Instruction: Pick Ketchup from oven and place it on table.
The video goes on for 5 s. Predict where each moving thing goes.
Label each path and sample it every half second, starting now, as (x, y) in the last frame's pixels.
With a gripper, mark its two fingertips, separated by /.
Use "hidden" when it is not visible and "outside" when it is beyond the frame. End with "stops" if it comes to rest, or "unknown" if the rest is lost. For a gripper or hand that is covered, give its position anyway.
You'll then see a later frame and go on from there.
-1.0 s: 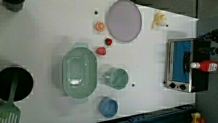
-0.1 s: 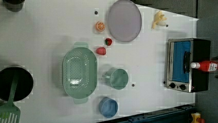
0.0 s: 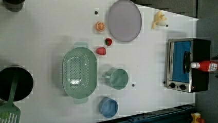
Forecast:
red ketchup bottle: (206, 66) (206, 66) (206, 66) (206, 66) (206, 66) (207, 64) (216, 63) (188, 62) (158, 62) (143, 61) (140, 59)
robot gripper: outside outside outside outside (210, 58)/(210, 72) (208, 59)/(207, 71) outside outside (146, 56)/(152, 64) (140, 55)/(147, 64) (142, 49)/(149, 60)

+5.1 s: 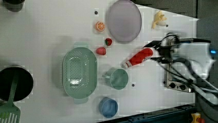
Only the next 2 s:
robot gripper: (143, 47)/(150, 59) outside outside (199, 47)/(208, 62) (202, 45)/(211, 61)

